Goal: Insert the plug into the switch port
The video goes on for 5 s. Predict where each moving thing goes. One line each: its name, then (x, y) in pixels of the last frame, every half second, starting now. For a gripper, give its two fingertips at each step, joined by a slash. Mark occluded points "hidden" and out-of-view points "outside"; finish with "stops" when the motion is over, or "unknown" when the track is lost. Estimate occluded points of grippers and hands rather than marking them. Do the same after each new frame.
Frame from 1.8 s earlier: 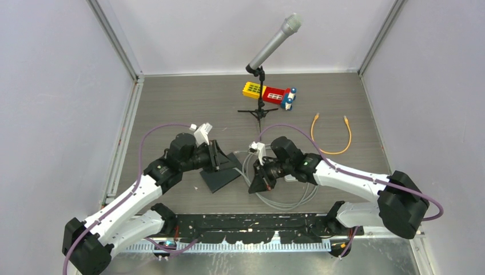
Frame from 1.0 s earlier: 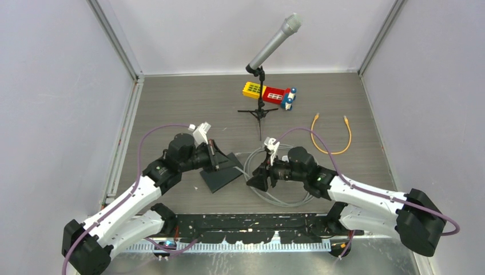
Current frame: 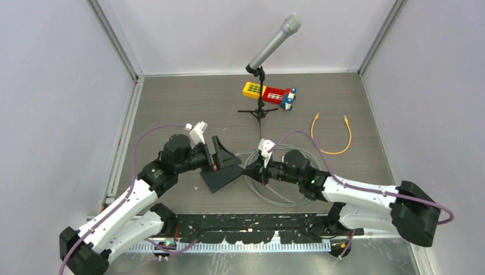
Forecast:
coiled grey ethernet cable: (281, 175) (281, 176) (281, 180) (282, 183) (284, 184) stops
robot's left gripper: (227, 164)/(240, 160) (202, 146)/(220, 147) (206, 151)/(225, 153) (211, 147)/(231, 151) (216, 148)/(236, 152) (225, 125)/(241, 134) (227, 127)/(234, 137) (241, 138)/(245, 143) (247, 145)/(251, 149) stops
robot's right gripper: (242, 170)/(242, 170) (271, 162)/(271, 162) (298, 164)/(298, 164) (315, 167)/(316, 167) (350, 174)/(350, 173) (307, 155)/(308, 154) (267, 158)/(267, 158) (256, 155)/(256, 155) (253, 156)/(253, 155) stops

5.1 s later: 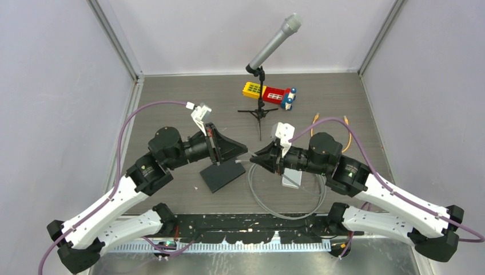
robot's left gripper: (246, 147)/(247, 148) (242, 143)/(243, 144) (242, 143)/(242, 143) (244, 144)/(244, 144) (239, 145)/(250, 145) (211, 141)/(230, 142) (204, 144)/(224, 144) (203, 144)/(224, 144) (198, 143)/(221, 144) (188, 147)/(208, 141) (195, 152)/(213, 147)
robot's right gripper: (250, 159)/(251, 155) (246, 160)/(252, 142) (245, 155)/(248, 146) (247, 153)/(249, 147) (249, 150)/(249, 150) (271, 144)/(271, 144) (297, 152)/(297, 152) (329, 164)/(329, 164) (305, 142)/(305, 142) (252, 174)/(252, 174) (238, 183)/(238, 183)

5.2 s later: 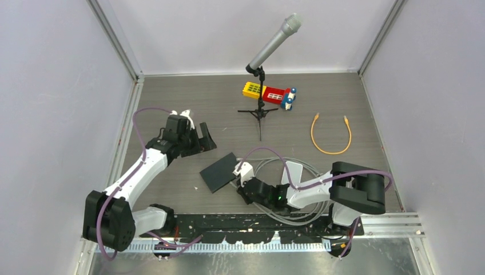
robot's left gripper: (197, 151)/(215, 145) (203, 148)/(219, 143) (210, 149)/(224, 145) (218, 154)/(230, 152) (221, 155)/(233, 155) (224, 155)/(235, 154) (228, 153)/(237, 154) (230, 152)/(240, 154) (228, 150)/(240, 151) (226, 148)/(238, 148) (235, 148)/(245, 149)
robot's right gripper: (239, 189)/(239, 189) (247, 185)/(247, 185) (252, 181)/(252, 181) (250, 180)/(250, 180) (251, 178)/(251, 178) (250, 177)/(250, 177) (252, 175)/(252, 175) stops

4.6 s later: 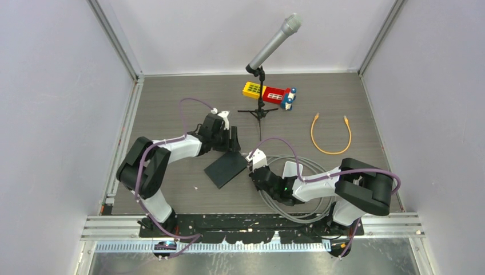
black network switch: (226, 170) (227, 170) (228, 169) (228, 169) (218, 170) (215, 174) (215, 178) stops
robot's left gripper: (228, 147)/(240, 148) (235, 148)/(245, 149) (237, 148)/(246, 150) (238, 148)/(246, 151) (234, 152)/(242, 154) (229, 155)/(237, 157) (222, 158)/(231, 160) stops
robot's right gripper: (255, 174)/(255, 174) (255, 174)/(255, 174) (258, 173)/(258, 173) (258, 172)/(258, 172) (245, 183)/(245, 183) (245, 184)/(245, 184) (247, 181)/(247, 181) (247, 180)/(247, 180) (245, 185)/(245, 185) stops

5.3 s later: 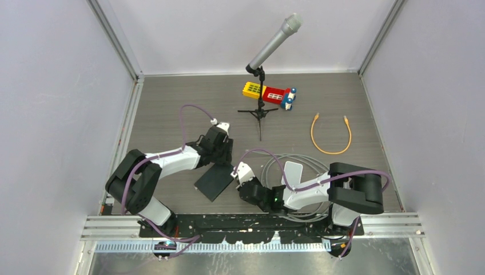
robot's left gripper: (221, 158)/(231, 159) (221, 158)/(231, 159) (221, 158)/(230, 159) (221, 158)/(230, 159) (221, 158)/(230, 159) (221, 158)/(230, 159) (221, 158)/(230, 159) (221, 157)/(230, 159) (219, 156)/(228, 157) (216, 156)/(228, 158) (207, 157)/(226, 158)

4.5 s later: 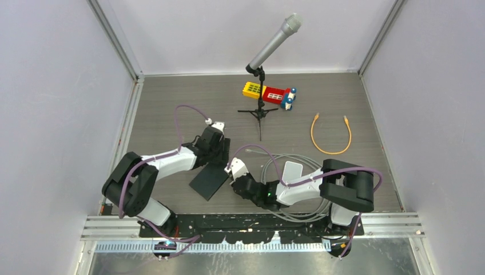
robot's left gripper: (215, 157)/(228, 159) (206, 157)/(225, 157) (205, 161)/(223, 161) (209, 161)/(226, 161) (220, 156)/(234, 156) (213, 160)/(230, 160) stops

